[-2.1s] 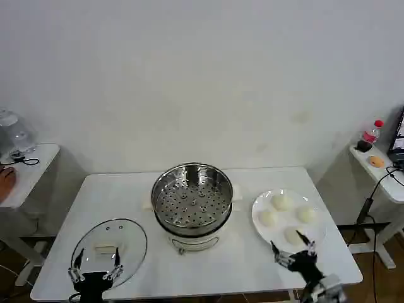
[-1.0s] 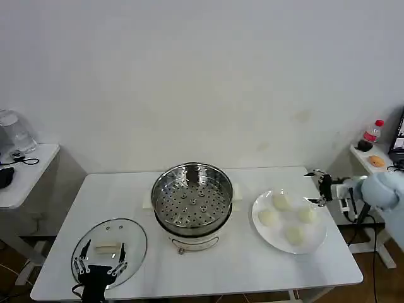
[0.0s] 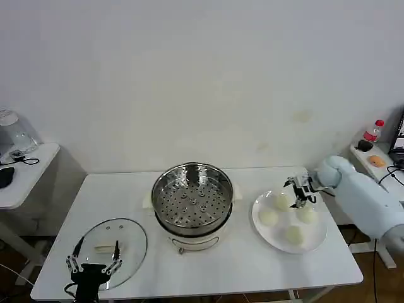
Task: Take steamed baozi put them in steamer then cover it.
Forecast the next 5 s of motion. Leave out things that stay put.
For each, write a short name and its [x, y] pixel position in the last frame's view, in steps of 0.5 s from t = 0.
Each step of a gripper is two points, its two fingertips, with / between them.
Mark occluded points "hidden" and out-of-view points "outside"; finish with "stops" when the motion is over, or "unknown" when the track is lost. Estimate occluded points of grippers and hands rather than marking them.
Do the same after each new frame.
white baozi: [282, 202] [281, 202] [281, 200] [276, 192] [242, 174] [208, 155] [195, 169] [189, 177] [187, 180] stops
robot's left gripper: [88, 235]/[118, 238] [88, 234]/[118, 237] [88, 234]/[118, 237] [89, 234]/[119, 237] [84, 231]/[114, 234] [79, 233]/[111, 235] [77, 235]/[109, 236] [74, 236]/[106, 237] [71, 235]/[104, 236] [72, 233]/[105, 234] [83, 229]/[114, 231]
robot's right gripper: [287, 208]/[282, 191] [282, 210]/[277, 194] [283, 208]/[279, 195] [284, 197]/[279, 184] [255, 163]/[249, 149] [207, 166]/[197, 153] [196, 180]/[182, 170] [195, 184]/[182, 178] [197, 186]/[178, 179] [199, 179]/[180, 171] [238, 167]/[223, 152]

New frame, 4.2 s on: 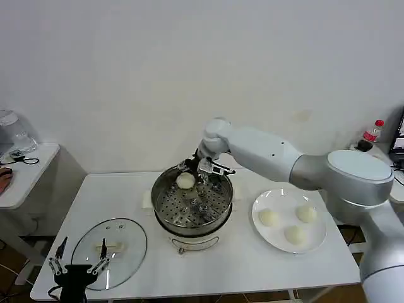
white baozi: [268, 217] [268, 217] [268, 217] [268, 217] [268, 217] [268, 217] [268, 217] [262, 207] [248, 182] [226, 163] [181, 182]
robot's left gripper: [72, 235]/[105, 236] [75, 232]/[108, 233] [87, 228]/[118, 231] [88, 229]/[118, 232] [85, 231]/[115, 234] [83, 232]/[114, 234] [83, 231]/[114, 234] [83, 230]/[114, 233] [85, 228]/[116, 231] [81, 223]/[113, 225] [74, 216]/[107, 218]
robot's right gripper: [196, 186]/[178, 179] [207, 171]/[188, 161] [261, 174]/[248, 157] [282, 208]/[273, 189] [277, 223]/[270, 204] [271, 227]/[264, 209] [270, 227]/[264, 211] [270, 223]/[265, 210] [266, 194]/[262, 180] [221, 174]/[216, 158] [182, 194]/[178, 178]

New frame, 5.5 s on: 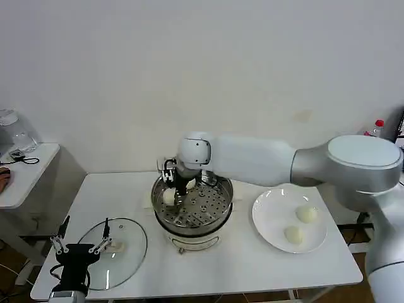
white baozi: [294, 235] [294, 235] [294, 235] [294, 235] [294, 235] [294, 235] [294, 235] [294, 234] [294, 233] [295, 216] [269, 173]
robot's left gripper: [74, 214]/[107, 215] [73, 213]/[107, 215] [75, 212]/[109, 214] [85, 213]/[117, 216] [92, 219]/[122, 222] [87, 224]/[118, 227] [86, 226]/[117, 228] [85, 225]/[116, 228] [85, 225]/[117, 227] [85, 224]/[116, 226] [82, 223]/[114, 226]
robot's right gripper: [171, 207]/[169, 191] [172, 211]/[168, 191] [174, 202]/[170, 182] [224, 193]/[218, 172] [289, 213]/[281, 192] [306, 239]/[298, 218] [306, 247]/[299, 227] [298, 247]/[292, 227] [297, 244]/[293, 229] [298, 228]/[294, 213] [271, 179]/[267, 163]

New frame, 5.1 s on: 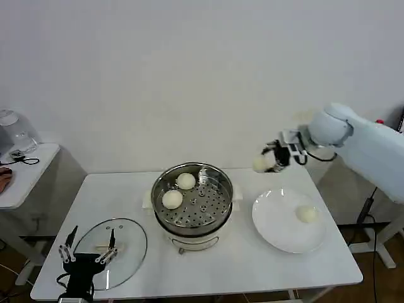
white baozi: [263, 163] [212, 170] [206, 186] [200, 201] [196, 213] stops
robot's left gripper: [82, 224]/[113, 227] [76, 225]/[108, 227] [71, 227]/[104, 229] [71, 227]/[104, 228] [71, 226]/[104, 227] [71, 225]/[104, 226] [75, 219]/[108, 221] [82, 217]/[114, 219] [80, 222]/[112, 224] [79, 223]/[111, 225] [77, 223]/[109, 225]
robot's right gripper: [260, 172]/[256, 156] [214, 182]/[206, 166] [200, 207]/[188, 193] [200, 217]/[187, 205] [206, 222]/[188, 209] [205, 216]/[187, 202] [226, 184]/[214, 166] [288, 197]/[281, 177] [313, 218]/[307, 198] [314, 223]/[309, 204] [306, 224]/[303, 206]

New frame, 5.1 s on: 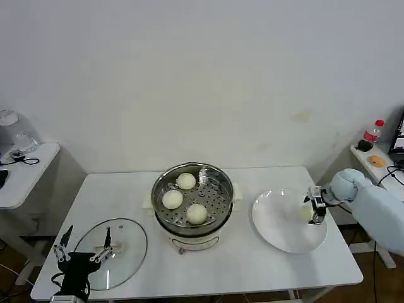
white baozi: [307, 214] [304, 201] [300, 188] [268, 189] [237, 189] [205, 189] [205, 193] stops
robot's left gripper: [77, 223]/[109, 225] [76, 223]/[108, 225] [76, 222]/[109, 223] [74, 220]/[106, 221] [70, 218]/[104, 219] [70, 217]/[103, 219] [69, 217]/[103, 218] [71, 216]/[105, 218] [77, 216]/[108, 217] [76, 228]/[104, 234] [96, 239]/[111, 251]
robot's right gripper: [306, 224]/[302, 206] [305, 222]/[302, 208] [297, 197]/[294, 183] [246, 170]/[244, 154] [202, 185]/[200, 168] [202, 199]/[201, 184] [202, 205]/[201, 186] [202, 192]/[202, 173] [206, 165]/[214, 143] [248, 160]/[269, 148] [306, 201]/[331, 196]

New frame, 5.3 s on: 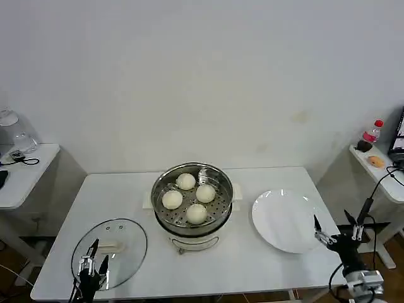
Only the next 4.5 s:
glass lid with cream handle: [109, 254] [109, 254] [109, 254] [109, 254] [106, 251] [96, 235] [99, 205] [132, 193] [162, 188] [180, 189]
robot's left gripper: [104, 242]/[112, 256] [104, 239]/[109, 253] [105, 231]/[109, 246] [108, 233]/[108, 233] [110, 232]/[110, 232] [98, 218]/[98, 218] [96, 185]/[96, 185] [126, 170]/[126, 170] [163, 167]/[163, 167] [184, 168]/[184, 168]
robot's right gripper: [317, 212]/[343, 208] [323, 220]/[350, 217] [323, 225]/[350, 222] [323, 227]/[351, 224] [321, 227]/[349, 224] [316, 227]/[343, 224] [307, 228]/[333, 223] [297, 230]/[321, 225] [287, 232]/[311, 226] [281, 235]/[304, 228]

